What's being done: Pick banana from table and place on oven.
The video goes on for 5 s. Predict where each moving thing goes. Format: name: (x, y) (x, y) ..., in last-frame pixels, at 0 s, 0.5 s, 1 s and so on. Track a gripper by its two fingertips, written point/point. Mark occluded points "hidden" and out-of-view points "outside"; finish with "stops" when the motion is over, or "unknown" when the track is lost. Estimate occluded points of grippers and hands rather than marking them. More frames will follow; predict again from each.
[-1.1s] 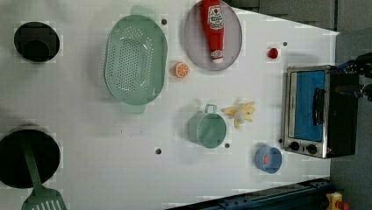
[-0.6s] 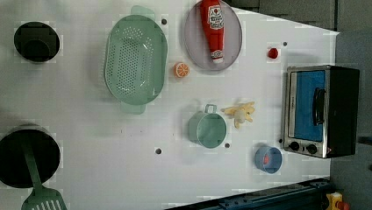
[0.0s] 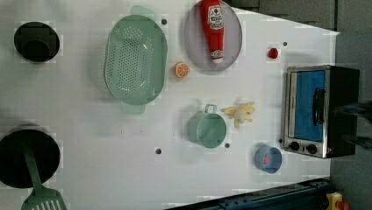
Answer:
peeled toy banana: (239, 114) (239, 114) (239, 114) (240, 113) (242, 113) (266, 112) (319, 112) (365, 106) (369, 109) (366, 119) (354, 117)
black robot gripper: (332, 111)/(342, 137) (268, 109)/(281, 131) (248, 105)/(261, 125) (240, 104)/(249, 119) (237, 107)/(244, 115) (260, 106)/(267, 112) (313, 104)/(320, 110) (360, 97)/(368, 103) (366, 102)/(370, 108) (361, 112)/(369, 118) (348, 109)/(358, 121)

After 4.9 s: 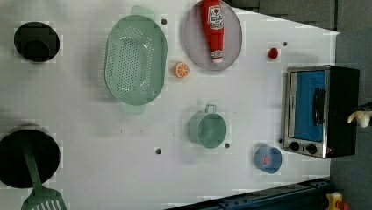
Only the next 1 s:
peeled toy banana: (362, 118) (347, 115) (347, 115)

